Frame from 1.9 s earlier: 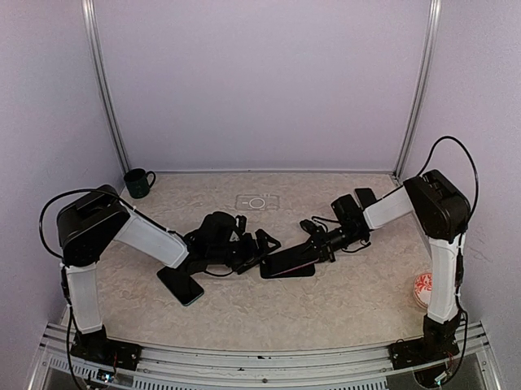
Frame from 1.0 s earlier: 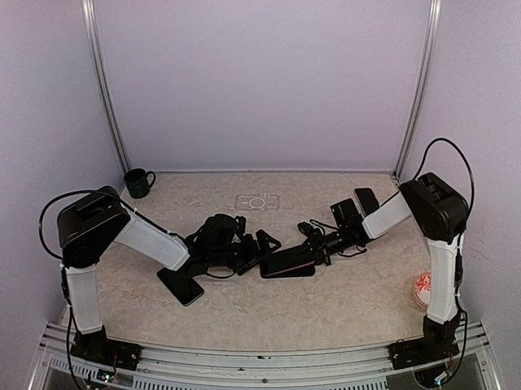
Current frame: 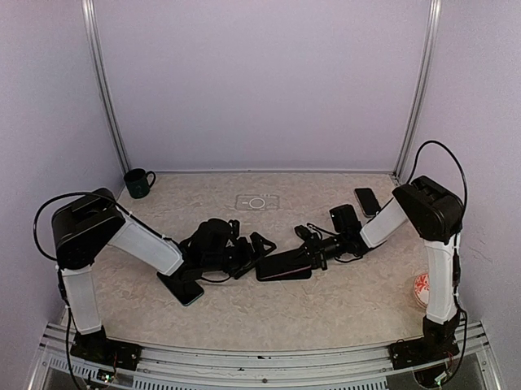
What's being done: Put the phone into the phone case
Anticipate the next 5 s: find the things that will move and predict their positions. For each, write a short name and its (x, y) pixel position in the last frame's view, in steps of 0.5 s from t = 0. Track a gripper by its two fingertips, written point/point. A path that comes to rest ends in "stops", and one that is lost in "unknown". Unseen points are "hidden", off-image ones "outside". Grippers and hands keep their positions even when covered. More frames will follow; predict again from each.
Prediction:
robot's left gripper: (256, 264)/(275, 247) (254, 267)/(274, 250) (253, 271)/(275, 255) (254, 271)/(276, 255) (251, 268)/(273, 253) (251, 266)/(272, 251) (246, 261)/(267, 246) (255, 263)/(275, 248) (263, 262)/(280, 248) (267, 265)/(280, 254) (268, 266)/(278, 257)

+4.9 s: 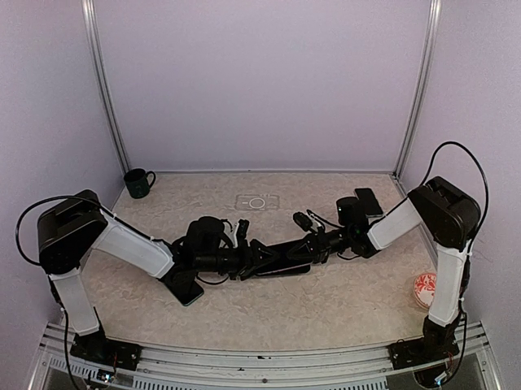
black smartphone: (282, 257) (282, 257) (282, 257) (282, 257) (282, 256) (282, 255) (283, 255) (282, 250) (271, 249) (269, 246) (275, 244)
black phone case: (282, 262) (282, 262) (282, 262) (280, 262) (280, 261) (280, 260) (281, 260) (281, 253) (271, 250) (269, 247) (275, 244)
robot's left gripper: (268, 266)/(279, 256) (269, 267)/(276, 260) (270, 266)/(275, 261) (272, 265)/(276, 260) (273, 263)/(276, 259) (274, 262)/(276, 259) (274, 261)/(276, 259) (272, 256)/(274, 255) (262, 253)/(264, 252) (259, 250)/(260, 249) (263, 248)/(263, 248)
robot's right gripper: (287, 257)/(287, 258) (288, 258)/(288, 258) (288, 257)/(288, 259) (288, 257)/(288, 260) (288, 257)/(288, 260) (288, 256)/(289, 260) (290, 255)/(292, 259) (303, 245)/(306, 250) (312, 232)/(314, 237) (314, 235)/(316, 239) (319, 228)/(316, 229)

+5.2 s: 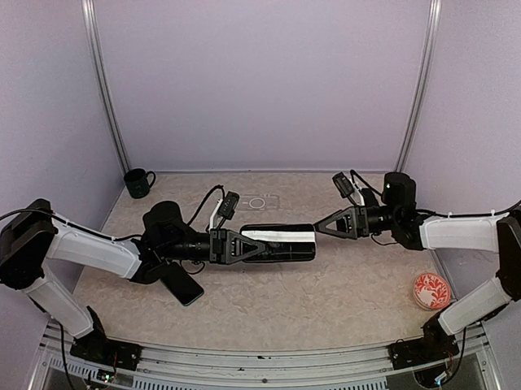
black smartphone: (278, 243) (278, 241) (277, 244) (277, 244) (278, 247) (278, 249) (273, 257) (271, 257) (274, 246) (275, 242) (271, 247)
black phone case: (278, 244) (278, 241) (277, 244) (277, 244) (278, 247) (278, 249) (273, 257) (271, 257) (274, 246) (275, 242) (271, 247)
robot's right gripper: (319, 228)/(314, 228) (316, 236)/(306, 235) (320, 241)/(309, 239) (317, 245)/(305, 243) (310, 246)/(303, 245) (307, 246)/(304, 246) (295, 244)/(294, 245) (292, 244)/(292, 244) (296, 233)/(296, 234) stops

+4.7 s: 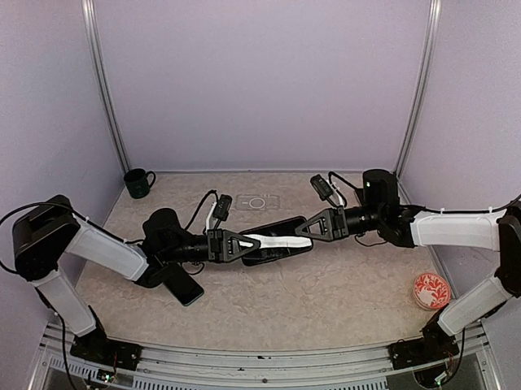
black smartphone: (275, 241) (268, 251) (265, 266) (265, 268) (266, 265) (265, 265) (266, 260) (265, 258) (263, 258) (266, 261) (266, 265)
black phone case: (275, 241) (268, 251) (265, 266) (265, 268) (266, 265) (265, 265) (266, 260) (265, 258) (263, 258) (266, 261) (266, 265)
robot's left gripper: (259, 245)/(259, 245) (253, 251)/(254, 252) (251, 264)/(252, 265) (250, 266)/(251, 268) (250, 263)/(251, 264) (250, 261)/(251, 262) (250, 257)/(250, 259) (250, 255)/(251, 256) (248, 257)/(249, 258) (252, 258)/(253, 260) (251, 264)/(253, 266)
robot's right gripper: (297, 230)/(297, 231) (300, 231)/(300, 230) (291, 241)/(291, 235) (291, 260)/(291, 253) (294, 258)/(295, 256) (294, 257)/(295, 255) (296, 252)/(297, 249) (299, 247)/(302, 241) (298, 246)/(302, 237) (292, 259)/(296, 247) (294, 265)/(295, 259)

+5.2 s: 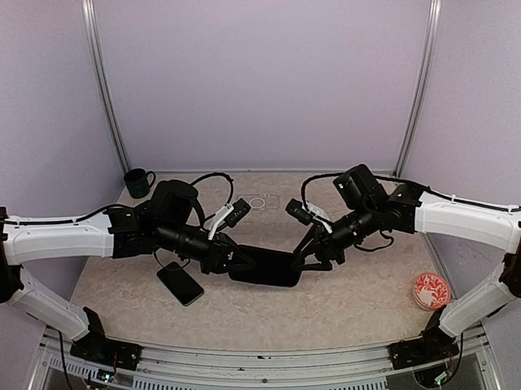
black smartphone: (266, 266) (272, 264) (274, 273) (274, 279) (277, 277) (280, 272) (284, 247) (288, 228) (286, 228) (284, 230) (284, 235)
black phone case: (266, 266) (272, 264) (274, 273) (274, 279) (277, 277) (280, 272) (284, 247) (288, 228) (286, 228) (284, 230) (284, 235)
robot's left gripper: (252, 262)/(254, 265) (260, 262)/(261, 265) (260, 270)/(261, 273) (260, 273)/(261, 276) (260, 274)/(261, 278) (245, 241)/(251, 263) (242, 225)/(248, 244) (247, 221)/(259, 235) (264, 226)/(273, 237) (278, 224)/(281, 229) (281, 229)/(281, 231)
robot's right gripper: (293, 268)/(296, 255) (286, 269)/(286, 254) (278, 281)/(277, 271) (277, 280)/(277, 278) (277, 282)/(276, 280) (282, 275)/(282, 273) (287, 247)/(288, 245) (293, 228)/(294, 226) (292, 228)/(292, 226) (290, 231)/(290, 229) (290, 237)/(290, 230)

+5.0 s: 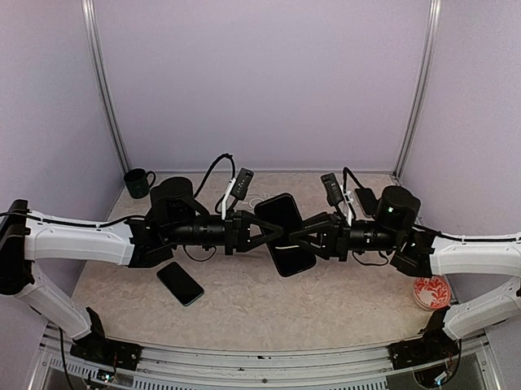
black smartphone: (284, 235) (278, 248) (277, 254) (277, 254) (270, 251) (270, 249) (265, 242) (263, 224) (269, 226) (275, 230) (280, 232)
black phone case: (284, 235) (278, 248) (277, 254) (277, 254) (270, 251) (270, 249) (265, 242) (263, 224) (269, 226) (275, 230) (280, 232)
robot's left gripper: (281, 229)/(281, 231) (273, 242)/(274, 244) (272, 247)/(272, 249) (273, 247)/(273, 250) (266, 247)/(267, 249) (266, 244)/(267, 246) (260, 238)/(262, 240) (255, 217)/(256, 218) (262, 219)/(262, 220) (273, 224)/(273, 225) (275, 225)/(275, 226)
robot's right gripper: (290, 237)/(290, 230) (295, 249)/(292, 241) (296, 252)/(295, 250) (300, 252)/(298, 250) (327, 258)/(316, 247) (305, 251)/(302, 238) (303, 246)/(304, 233) (304, 241)/(307, 230) (299, 242)/(300, 229) (297, 245)/(296, 233) (296, 248)/(294, 239)

